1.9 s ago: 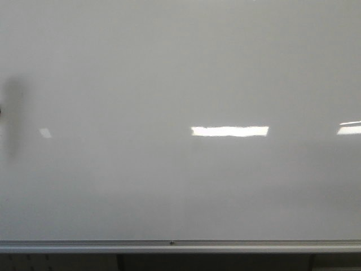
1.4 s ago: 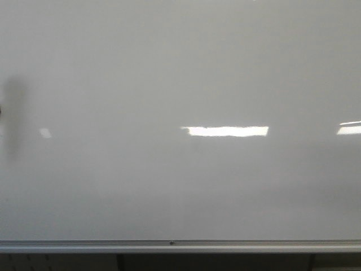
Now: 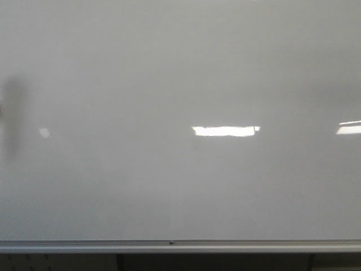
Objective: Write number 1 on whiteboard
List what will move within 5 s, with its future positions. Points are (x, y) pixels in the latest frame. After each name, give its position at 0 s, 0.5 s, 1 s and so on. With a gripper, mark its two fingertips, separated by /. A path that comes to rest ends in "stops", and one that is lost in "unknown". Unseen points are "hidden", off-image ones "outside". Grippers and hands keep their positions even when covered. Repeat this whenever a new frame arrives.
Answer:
white marker with black cap and taped magnet: hidden hidden hidden hidden hidden (1, 111) hidden (32, 104) (105, 83) (165, 73) (186, 73)
left gripper: outside outside outside outside (14, 145)/(11, 138) (16, 142)/(13, 136) (3, 141)/(1, 138) (36, 136)/(33, 129) (104, 127)/(103, 118) (156, 132)/(158, 121) (172, 139)/(176, 125)

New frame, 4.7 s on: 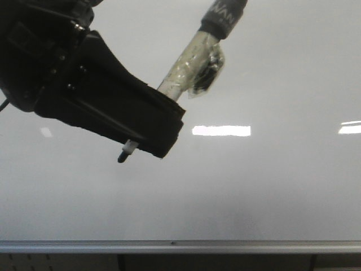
white marker with black cap and taped magnet: (186, 73) (186, 73) (186, 73) (186, 73) (192, 69) (199, 64) (261, 16) (294, 6) (289, 18) (281, 28) (279, 42)
left gripper: (171, 139)/(175, 125) (173, 139)/(177, 125) (172, 139)/(177, 125) (172, 139)/(177, 125) (176, 138)/(179, 122) (179, 137)/(182, 119) (155, 129)/(160, 113) (66, 65)/(68, 53) outside outside outside
right gripper: outside (240, 0)/(247, 13) (191, 0)/(196, 33) (183, 20)/(211, 60) (196, 22)/(217, 49) (208, 24)/(223, 36) outside outside outside (289, 10)/(296, 12) (284, 23)/(291, 25)

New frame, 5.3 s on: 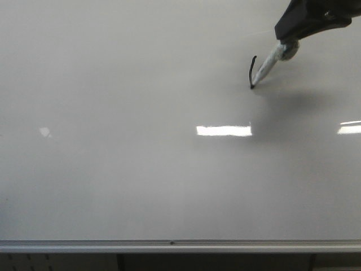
white marker with black cap and taped magnet: (275, 57) (263, 46) (251, 36) (236, 27) (207, 25) (183, 24) (182, 25) (174, 24) (130, 16) hidden hidden
left gripper: outside outside outside (103, 9)/(99, 41) (167, 12)/(154, 43) (215, 18)/(200, 41) (207, 34)/(208, 25) (196, 35)/(197, 26) (134, 43)/(135, 34) outside outside

